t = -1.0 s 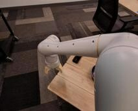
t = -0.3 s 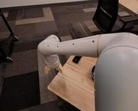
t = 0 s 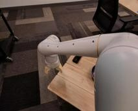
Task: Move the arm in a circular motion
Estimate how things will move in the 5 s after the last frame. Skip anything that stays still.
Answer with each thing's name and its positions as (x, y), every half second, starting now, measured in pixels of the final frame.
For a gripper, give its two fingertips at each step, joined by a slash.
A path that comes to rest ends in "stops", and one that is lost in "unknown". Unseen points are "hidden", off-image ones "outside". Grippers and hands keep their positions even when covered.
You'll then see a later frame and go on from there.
robot's right gripper: (49, 73)/(62, 72) (49, 73)/(62, 72) (49, 73)/(62, 72) (49, 73)/(62, 72) (49, 73)/(62, 72) (51, 72)/(65, 71) (60, 72)/(73, 73) (64, 66)/(77, 66) (72, 57)/(84, 56) (90, 54)/(103, 55) (104, 70)/(121, 74)

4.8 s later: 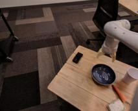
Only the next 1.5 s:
robot's right gripper: (99, 59)/(114, 62) (94, 83)/(112, 87) (59, 79)/(73, 74) (59, 62)/(70, 56)

